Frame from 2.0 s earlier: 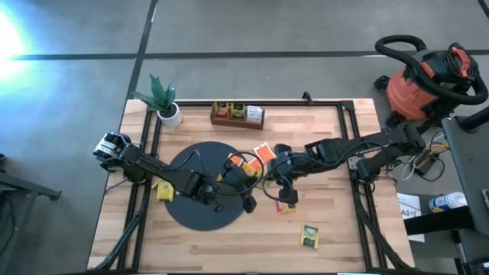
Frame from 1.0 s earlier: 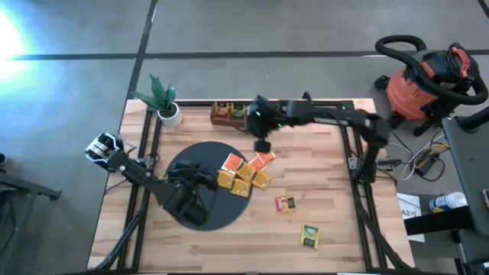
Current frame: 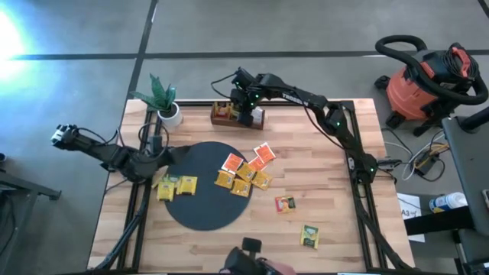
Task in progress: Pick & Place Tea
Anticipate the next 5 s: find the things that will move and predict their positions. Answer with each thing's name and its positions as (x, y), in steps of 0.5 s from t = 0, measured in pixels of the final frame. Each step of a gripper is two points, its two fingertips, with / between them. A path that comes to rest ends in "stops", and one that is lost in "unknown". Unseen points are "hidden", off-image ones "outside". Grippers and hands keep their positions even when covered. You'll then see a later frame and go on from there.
robot's left gripper: (188, 146)/(191, 146) (189, 145)/(192, 145) (189, 143)/(191, 143) (188, 142)/(191, 143) (188, 141)/(191, 142) (190, 144)/(193, 145) (190, 144)/(193, 145) (195, 142)/(198, 143) (206, 136)/(210, 135) (217, 128)/(222, 129) (206, 116)/(212, 116)
robot's right gripper: (240, 112)/(240, 112) (244, 113)/(244, 113) (242, 112)/(242, 112) (240, 111)/(241, 106) (236, 113)/(237, 109) (220, 142)/(220, 140) (223, 138)/(223, 137) (254, 134)/(255, 133) (263, 129)/(265, 128) (265, 127)/(266, 126) (267, 123)/(268, 122)

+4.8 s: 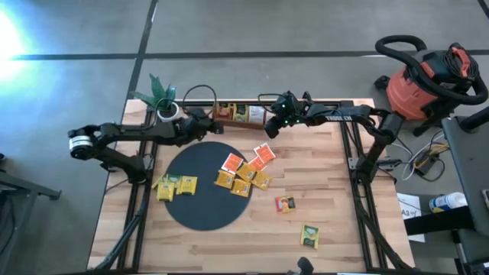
robot's left gripper: (211, 120)/(217, 120) (202, 118)/(208, 116) (212, 115)/(217, 113) (218, 121)/(224, 121) (220, 121)/(226, 121) (218, 123)/(224, 122) (214, 127)/(220, 127) (201, 151)/(207, 154) (203, 158)/(208, 161) (217, 155)/(222, 158) (228, 166)/(233, 168)
robot's right gripper: (267, 123)/(269, 122) (267, 123)/(268, 122) (267, 123)/(268, 122) (269, 124)/(270, 123) (267, 131)/(268, 131) (266, 129)/(267, 128) (266, 127)/(267, 127) (266, 145)/(266, 144) (282, 175)/(283, 174) (312, 190)/(313, 189) (318, 209)/(319, 208)

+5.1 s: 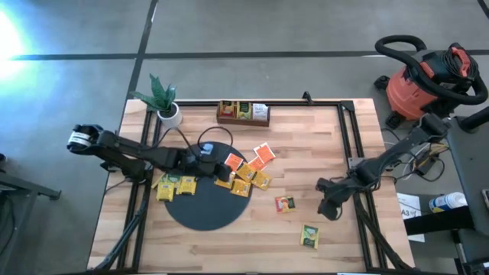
green and yellow tea bag: (309, 237) (296, 231) (282, 225) (271, 209) (263, 194) (264, 194) (264, 194) (264, 193) (264, 192) (264, 189) (262, 186)
red and yellow tea bag: (285, 204) (285, 204) (285, 204) (284, 199) (283, 193) stops
robot's left gripper: (228, 169)/(233, 170) (227, 174)/(232, 176) (223, 179)/(228, 182) (222, 179)/(227, 183) (238, 186)/(243, 187) (248, 189)/(252, 190) (249, 186)/(254, 187) (253, 188)/(258, 190) (255, 190)/(260, 192) (257, 192)/(259, 193) (260, 190)/(260, 190)
robot's right gripper: (318, 213)/(319, 212) (315, 232)/(315, 230) (293, 228)/(294, 227) (274, 197)/(275, 197) (270, 194)/(271, 194) (270, 195)/(271, 195) (270, 194)/(272, 194) (269, 194)/(270, 194) stops

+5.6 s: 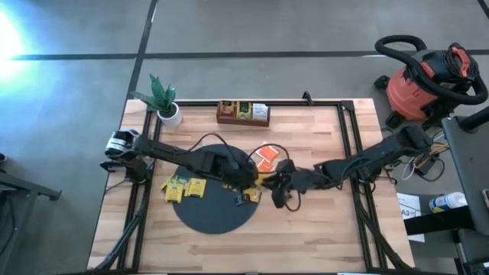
green and yellow tea bag: (261, 181) (258, 178) (255, 176) (253, 175) (253, 173) (251, 163) stops
robot's left gripper: (254, 183)/(254, 183) (256, 177)/(256, 177) (253, 177)/(253, 177) (250, 166)/(251, 170) (228, 150)/(231, 154) (233, 161)/(234, 163) (240, 160)/(242, 162) (242, 159)/(243, 161) (240, 154)/(241, 157) (242, 155)/(243, 157) (250, 159)/(251, 161)
robot's right gripper: (262, 184)/(263, 181) (258, 185)/(261, 177) (256, 185)/(256, 184) (258, 183)/(258, 183) (255, 170)/(255, 170) (251, 162)/(251, 162) stops

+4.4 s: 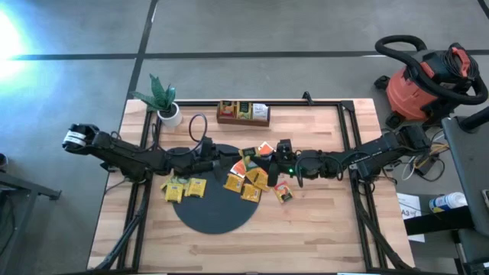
green and yellow tea bag: (250, 158) (250, 159) (249, 160) (250, 165) (250, 168) (249, 170) (249, 170) (249, 170) (247, 166) (240, 160) (237, 158)
robot's left gripper: (241, 154)/(242, 156) (249, 157)/(250, 160) (250, 161)/(250, 162) (250, 163)/(250, 163) (246, 169)/(246, 169) (247, 169)/(247, 169) (246, 170)/(246, 170) (246, 170)/(246, 170) (244, 165)/(245, 165) (232, 158)/(233, 159) (234, 161)/(234, 162)
robot's right gripper: (250, 158)/(251, 158) (250, 159)/(250, 159) (250, 161)/(250, 161) (250, 166)/(251, 164) (256, 170)/(258, 163) (253, 164)/(254, 157) (248, 166)/(249, 161) (250, 167)/(250, 165) (250, 158)/(250, 158) (247, 141)/(247, 141) (245, 154)/(245, 151)

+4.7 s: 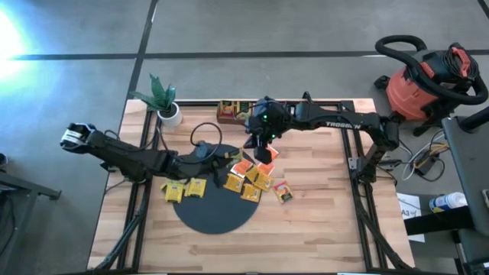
green and yellow tea bag: (235, 157) (238, 158) (240, 160) (241, 160) (242, 158) (242, 149) (241, 126) (242, 112) stops
robot's left gripper: (232, 158)/(233, 158) (235, 160)/(235, 161) (238, 160)/(238, 160) (240, 160)/(240, 161) (240, 157)/(241, 159) (230, 160)/(234, 165) (207, 151)/(212, 156) (199, 136)/(204, 140) (199, 130)/(204, 134) stops
robot's right gripper: (245, 148)/(245, 148) (245, 156)/(245, 151) (245, 161)/(244, 154) (245, 160)/(244, 157) (245, 159)/(245, 159) (245, 143)/(245, 143) (241, 125)/(241, 125) (241, 108)/(241, 108) (243, 111)/(243, 111) (244, 112)/(244, 112) (244, 111)/(246, 106)

